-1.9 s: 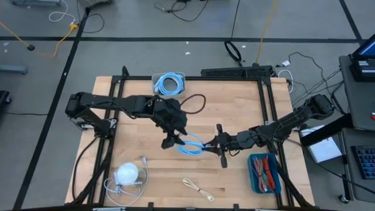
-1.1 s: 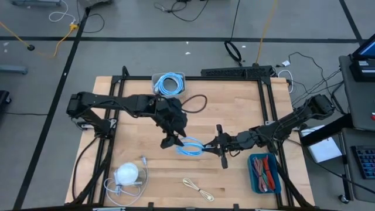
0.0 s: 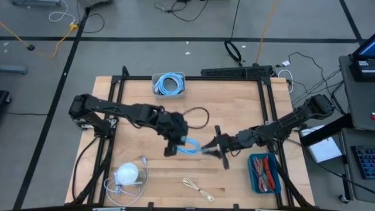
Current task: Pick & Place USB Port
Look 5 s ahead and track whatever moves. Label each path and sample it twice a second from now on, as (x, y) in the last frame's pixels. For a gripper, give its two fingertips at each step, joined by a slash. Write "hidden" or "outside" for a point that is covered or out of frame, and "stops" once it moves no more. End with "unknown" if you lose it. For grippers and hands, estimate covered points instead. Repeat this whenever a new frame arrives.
coiled blue cable: (188, 145) (175, 96) (170, 86) (169, 84) stops
robot's left gripper: (186, 141)/(185, 142) (171, 99)/(171, 100) (171, 86)/(172, 87) (169, 80)/(169, 80) (172, 81)/(173, 82) (169, 87)/(169, 88) (168, 80)/(169, 83) (163, 71)/(167, 78) (171, 84)/(173, 94) (177, 140)/(176, 152) (173, 154)/(173, 165)
robot's right gripper: (202, 152)/(202, 150) (212, 177)/(209, 168) (209, 178)/(207, 170) (209, 178)/(207, 170) (209, 177)/(207, 170) (209, 178)/(207, 170) (209, 178)/(207, 171) (209, 178)/(207, 171) (209, 173)/(208, 166) (201, 193)/(200, 186) (200, 195)/(200, 187)

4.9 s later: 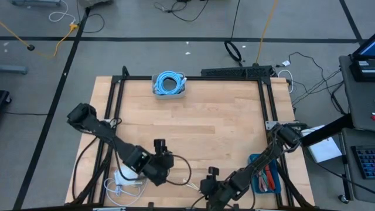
bundled white cable: (198, 189) (198, 189) (202, 188) (224, 182) (246, 175) (260, 172) (260, 174) stops
robot's left gripper: (173, 153)/(173, 164) (177, 157)/(178, 168) (176, 166)/(178, 178) (172, 165)/(175, 177) (171, 162)/(174, 174) (171, 162)/(174, 174) (172, 163)/(175, 174) (173, 154)/(177, 165) (151, 107)/(155, 114) (136, 97)/(136, 97) (143, 106)/(143, 106)
robot's right gripper: (201, 192)/(202, 185) (199, 195)/(200, 188) (203, 185)/(203, 184) (238, 164)/(238, 164) (259, 170)/(259, 170) (264, 172)/(264, 172) (263, 173)/(266, 172) (238, 153)/(240, 150) (259, 86)/(259, 86) (262, 92)/(262, 92) (251, 107)/(251, 107)

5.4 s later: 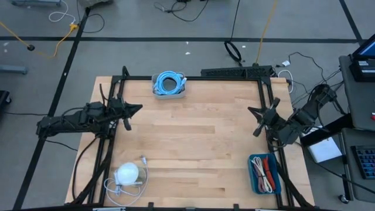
coiled blue cable: (169, 83) (169, 83) (169, 83) (176, 81) stops
gray bin with blue cables: (169, 86) (169, 86) (169, 86) (175, 84) stops
robot's left gripper: (144, 106)/(144, 106) (145, 108)/(145, 108) (159, 104)/(159, 104) (173, 105)/(173, 105) (172, 100)/(172, 100) (169, 116)/(169, 116) (155, 123)/(155, 123) (155, 122)/(155, 122) stops
robot's right gripper: (248, 107)/(248, 107) (239, 112)/(239, 112) (228, 120)/(228, 120) (225, 124)/(225, 124) (225, 131)/(225, 131) (221, 139)/(221, 139) (220, 136)/(220, 136) (224, 133)/(224, 133) (227, 129)/(227, 129) (234, 123)/(234, 123) (237, 122)/(237, 122)

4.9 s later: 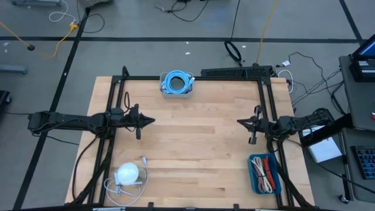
robot's left gripper: (155, 120)/(155, 120) (152, 120)/(152, 120) (148, 118)/(148, 118) stops

